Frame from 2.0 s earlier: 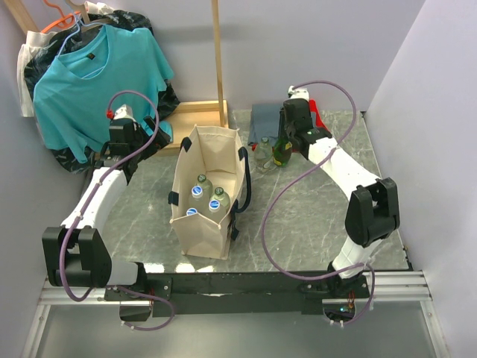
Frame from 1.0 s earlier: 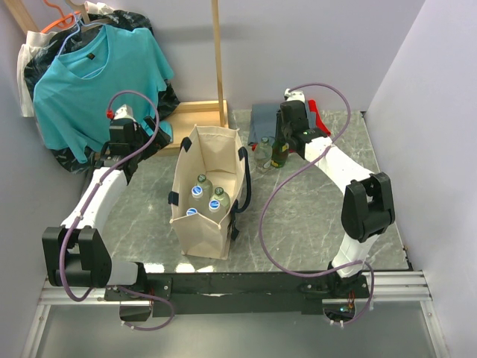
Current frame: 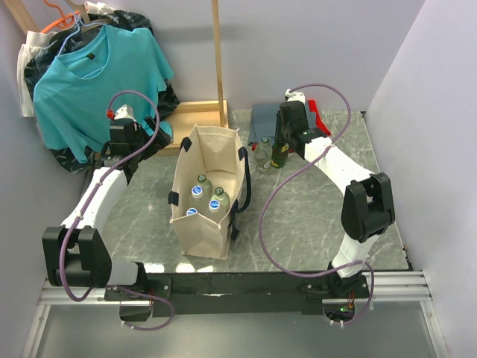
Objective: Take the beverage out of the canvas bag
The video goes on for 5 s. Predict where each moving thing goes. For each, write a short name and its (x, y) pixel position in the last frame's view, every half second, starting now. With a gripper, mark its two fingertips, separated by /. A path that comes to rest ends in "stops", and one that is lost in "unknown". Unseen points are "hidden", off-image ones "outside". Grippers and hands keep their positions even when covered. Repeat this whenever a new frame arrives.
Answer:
robot's left gripper: (150, 149)/(169, 137) (150, 149)/(169, 137) (150, 149)/(170, 137) (150, 149)/(170, 137) (150, 149)/(170, 137) (147, 141)/(168, 129) (147, 124)/(168, 112) (149, 123)/(170, 111) (150, 129)/(171, 118) stops
robot's right gripper: (279, 133)/(287, 133) (278, 134)/(287, 134) (275, 133)/(288, 134) (280, 124)/(295, 125) (270, 113)/(287, 112) (230, 123)/(249, 116) (209, 141)/(224, 130) (201, 157)/(214, 146) (201, 167)/(213, 157) (200, 174)/(211, 164) (199, 177)/(211, 166)

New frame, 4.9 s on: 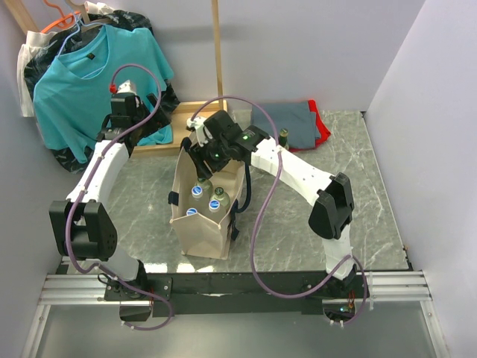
clear glass bottle with green cap: (204, 190) (204, 190) (204, 190) (204, 190) (204, 190) (204, 190) (205, 188) (209, 186) (209, 182) (209, 175) (210, 169)
robot's right gripper: (199, 177)/(210, 166) (196, 181)/(212, 167) (195, 183)/(210, 169) (195, 186)/(209, 173) (195, 189)/(206, 178) (198, 184)/(204, 178) (199, 181)/(205, 176) (203, 178)/(209, 172) (204, 175)/(210, 169) (203, 164)/(209, 159) (205, 156)/(212, 151)

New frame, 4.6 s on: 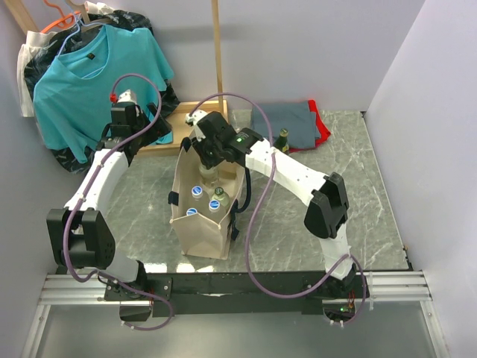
clear glass bottle with green cap: (209, 173) (210, 167) (211, 163) (213, 160) (216, 157) (222, 149) (230, 142) (242, 135) (258, 134) (277, 138) (277, 148)
robot's right gripper: (203, 162)/(210, 157) (205, 155)/(211, 150) (206, 151)/(213, 146) (208, 149)/(215, 144) (211, 144)/(219, 138) (218, 136)/(226, 131) (226, 129)/(235, 124) (239, 118)/(248, 114) (253, 117)/(263, 113) (276, 119)/(286, 117) (275, 134)/(284, 133)

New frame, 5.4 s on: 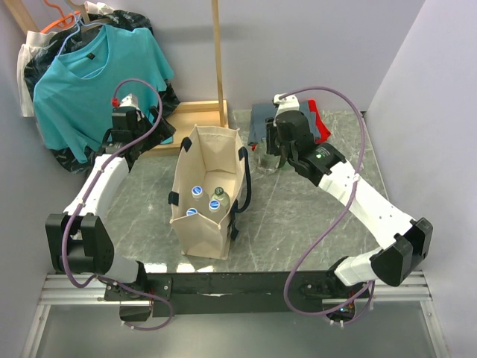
clear glass bottle with green cap: (269, 155) (265, 159) (263, 162) (260, 164) (257, 166) (256, 166) (255, 167) (254, 168) stops
robot's right gripper: (268, 138)/(277, 137) (263, 145)/(272, 144) (258, 148)/(266, 147) (257, 151)/(265, 150) (255, 154)/(262, 153) (254, 154)/(262, 153) (253, 155)/(261, 154) (252, 156)/(260, 155) (251, 157)/(259, 156) (248, 159)/(260, 157) (250, 154)/(268, 152)

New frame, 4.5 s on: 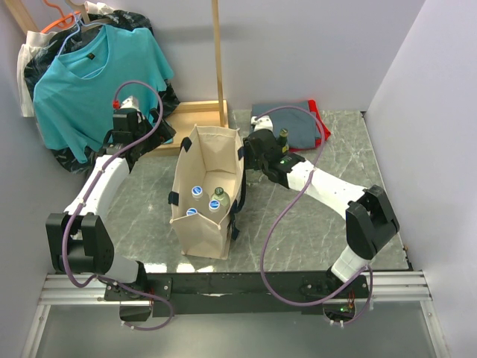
robot's left gripper: (155, 143)/(174, 131) (155, 144)/(174, 133) (154, 144)/(174, 132) (154, 145)/(174, 134) (155, 142)/(175, 131) (165, 143)/(184, 141) (168, 176)/(187, 174) (162, 183)/(184, 177) (164, 189)/(185, 181) (163, 192)/(184, 183) (162, 192)/(183, 183)
robot's right gripper: (248, 159)/(261, 157) (251, 153)/(269, 151) (243, 136)/(264, 130) (219, 156)/(238, 144) (207, 174)/(222, 160) (205, 178)/(219, 165) (206, 173)/(221, 160) (206, 176)/(222, 164) (214, 196)/(230, 184) (217, 195)/(234, 182) (208, 180)/(225, 168)

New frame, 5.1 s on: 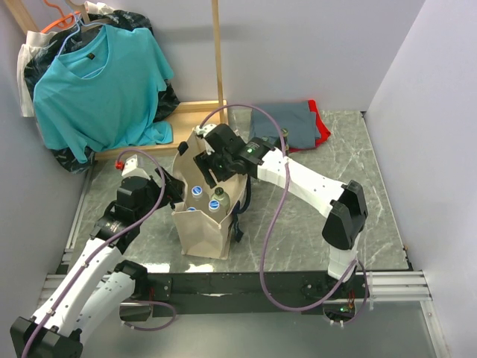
robot's right gripper: (208, 182)/(225, 171) (206, 178)/(223, 167) (211, 183)/(227, 173) (214, 195)/(229, 185) (216, 199)/(227, 191) (219, 196)/(221, 195) (216, 194)/(216, 194) (214, 194)/(222, 187) (215, 190)/(228, 180) (213, 184)/(227, 173) (211, 189)/(225, 178)

